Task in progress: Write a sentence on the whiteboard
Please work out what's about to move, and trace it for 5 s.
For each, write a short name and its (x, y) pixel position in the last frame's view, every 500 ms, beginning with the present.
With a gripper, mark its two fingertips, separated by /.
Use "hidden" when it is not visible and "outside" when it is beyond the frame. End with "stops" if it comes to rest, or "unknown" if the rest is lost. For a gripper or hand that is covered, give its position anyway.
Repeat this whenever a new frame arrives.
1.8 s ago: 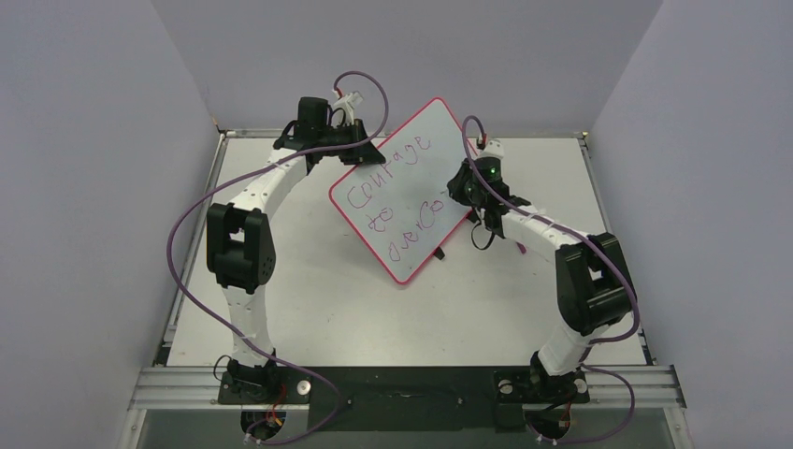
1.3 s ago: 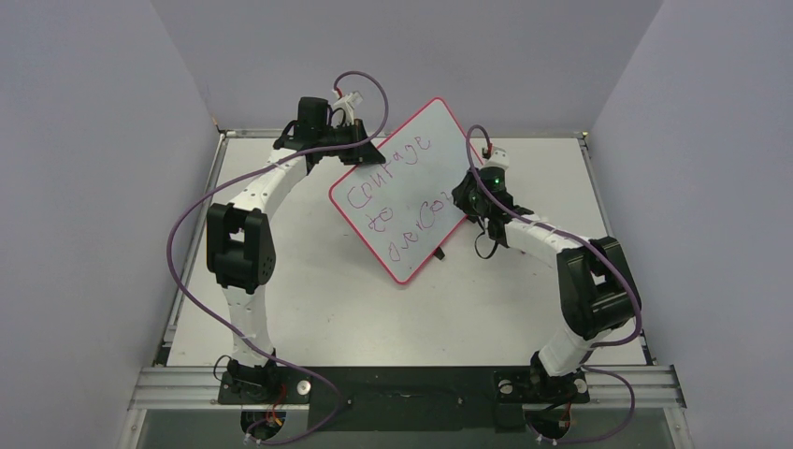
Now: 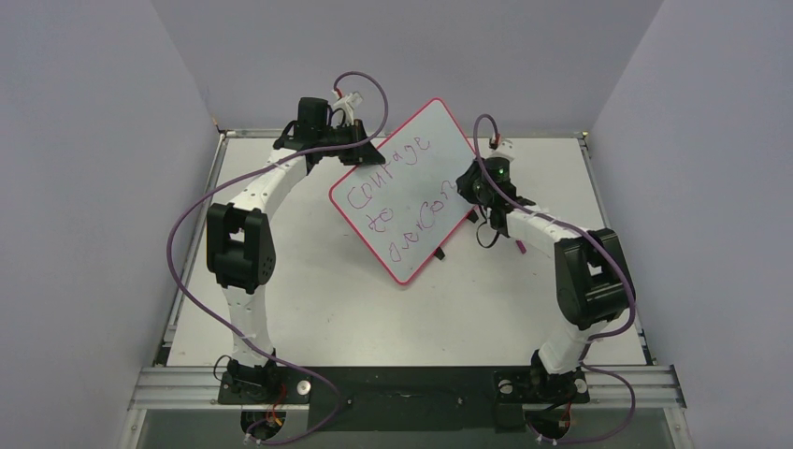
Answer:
white marker pen: (476, 189) (475, 182) (475, 175) (480, 182) (483, 187) (485, 182) (489, 175) (489, 175) (489, 170) (489, 172) (488, 181)
robot's right gripper: (458, 181)/(461, 183) (458, 183)/(461, 184) (457, 168)/(460, 169) (465, 175)/(468, 176) (467, 183)/(470, 184) (474, 168)/(477, 170) (472, 169)/(475, 170) (473, 169)/(476, 171) (474, 162)/(476, 163) (469, 161)/(472, 163) (471, 177)/(474, 179)

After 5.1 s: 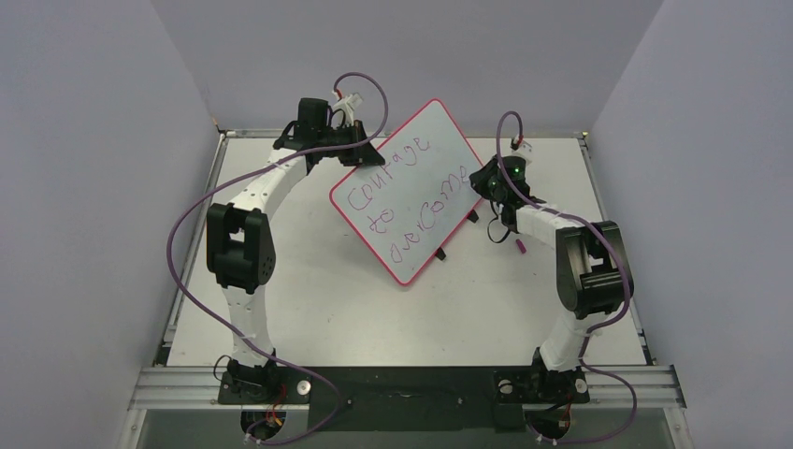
white marker pen: (488, 184) (496, 181) (506, 175) (512, 174) (514, 180) (515, 185) (515, 188) (519, 189) hidden hidden hidden
robot's left gripper: (382, 162)/(384, 161) (382, 161)/(384, 161) (382, 161)/(384, 161) (382, 161)/(384, 161) (373, 168)/(381, 169) (368, 167)/(380, 167) (364, 161)/(378, 161) (355, 148)/(370, 150) (385, 150)/(399, 158) (442, 176)/(456, 184) (502, 209)/(524, 208)
robot's right gripper: (471, 177)/(474, 179) (481, 173)/(484, 175) (490, 166)/(493, 168) (494, 165)/(497, 166) (499, 176)/(502, 177) (499, 177)/(503, 178) (498, 179)/(501, 181) (500, 181)/(504, 183) (529, 178)/(532, 179) (579, 186)/(582, 189) (603, 191)/(606, 195)

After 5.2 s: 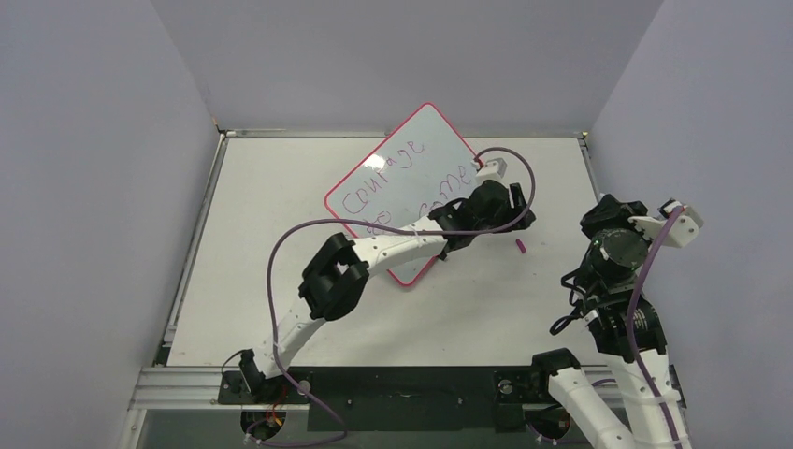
white marker pen: hidden hidden hidden hidden hidden hidden hidden hidden hidden (489, 227) (470, 227)
magenta marker cap: (520, 247) (520, 247) (515, 250) (506, 270) (502, 290) (502, 290) hidden hidden (451, 227) (435, 198) (417, 184)
robot's left gripper: (511, 217)/(532, 215) (529, 233)/(545, 227) (527, 243)/(541, 236) (494, 253)/(505, 244) (483, 268)/(499, 268) (496, 275)/(510, 285) (501, 279)/(507, 284) (494, 286)/(497, 288) (451, 208)/(453, 207) (440, 190)/(440, 188) (405, 170)/(405, 167)
robot's right gripper: (609, 196)/(612, 199) (614, 205)/(618, 208) (610, 206)/(614, 210) (606, 206)/(609, 210) (596, 207)/(600, 210) (597, 207)/(600, 211) (597, 207)/(600, 211) (592, 206)/(596, 209) (560, 192)/(564, 194) (489, 206)/(493, 205) (449, 215)/(453, 213)

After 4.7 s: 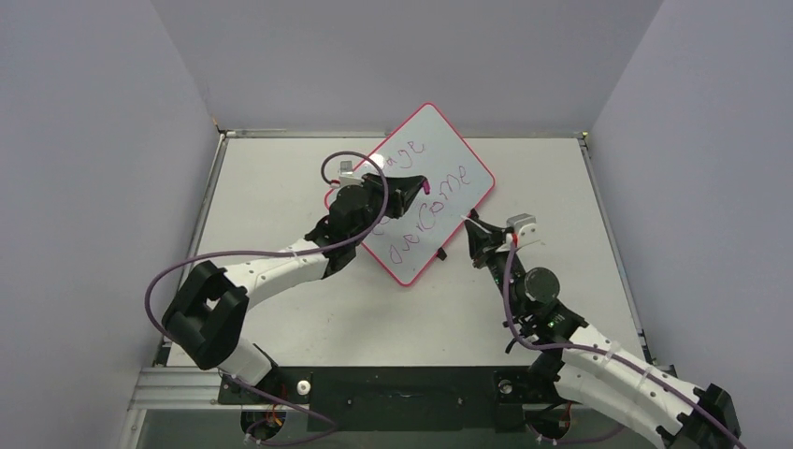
white marker pen: (486, 231) (459, 225) (432, 219) (420, 215) stops
magenta marker cap: (426, 187) (411, 182) (395, 177) stops
robot's left gripper: (421, 179)/(422, 176) (399, 174)/(398, 171) (388, 169)/(387, 166) (386, 173)/(385, 170) (387, 174)/(386, 171) stops
robot's right gripper: (469, 218)/(473, 217) (435, 214)/(439, 211) (418, 205)/(422, 202) (406, 201)/(410, 197) (400, 201)/(404, 198) (402, 200)/(405, 197) stops

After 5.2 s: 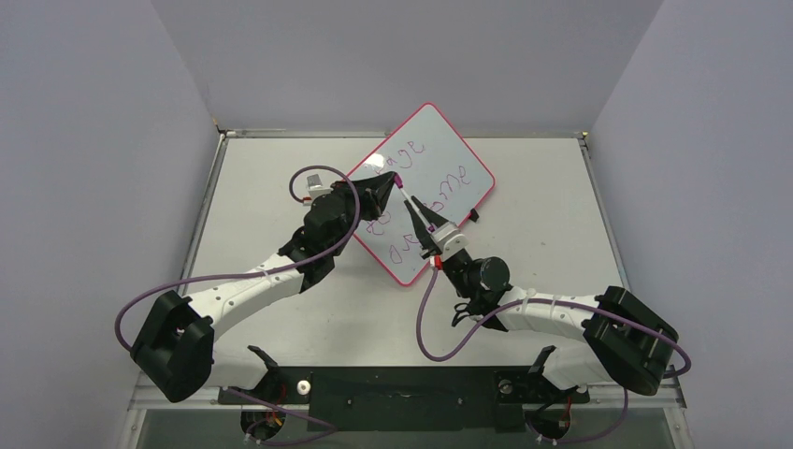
white marker pen: (419, 213) (418, 213) (418, 216) (417, 214) (416, 213) (414, 211) (413, 210) (411, 201) (408, 192) (408, 182) (425, 166)
magenta marker cap: (398, 181) (398, 180) (398, 179) (397, 179) (396, 178) (396, 178) (395, 177) (392, 172) (389, 165) (388, 159) (401, 148)
robot's left gripper: (392, 175)/(391, 172) (392, 174)/(391, 171) (392, 173)/(391, 170) (392, 172)/(391, 169) (391, 173)/(390, 170) (391, 173)/(390, 170) (390, 172)/(389, 169) (390, 172)/(389, 169) (388, 175)/(386, 172) (383, 155)/(382, 153) (409, 148)/(408, 146)
robot's right gripper: (406, 199)/(410, 196) (406, 200)/(410, 197) (404, 201)/(408, 199) (405, 200)/(409, 197) (406, 199)/(410, 196) (406, 196)/(411, 193) (403, 193)/(407, 191) (398, 188)/(402, 186) (393, 185)/(398, 183) (393, 163)/(397, 162) (422, 137)/(424, 137)

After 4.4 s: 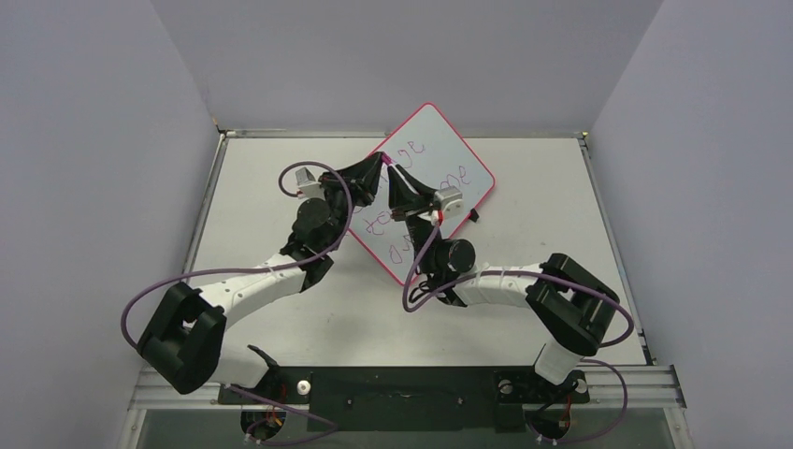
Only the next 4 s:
white marker pen: (406, 184) (423, 168) (440, 152) (467, 146) (511, 191) (500, 254) (489, 276) stops
magenta marker cap: (387, 160) (399, 149) (412, 138) (438, 137) (487, 193) (483, 265) (471, 287) stops
robot's left gripper: (382, 156)/(381, 154) (398, 143)/(396, 141) (433, 150)/(433, 149) (434, 178)/(437, 169) (373, 175)/(386, 170) (317, 191)/(336, 184) (297, 200)/(316, 192) (281, 201)/(301, 193) (262, 204)/(283, 194)
robot's right gripper: (392, 164)/(396, 163) (418, 141)/(420, 141) (437, 126)/(438, 126) (449, 134)/(451, 135) (512, 183)/(515, 185) (487, 256)/(491, 258) (479, 277)/(489, 283) (490, 255)/(510, 265) (527, 210)/(553, 226)

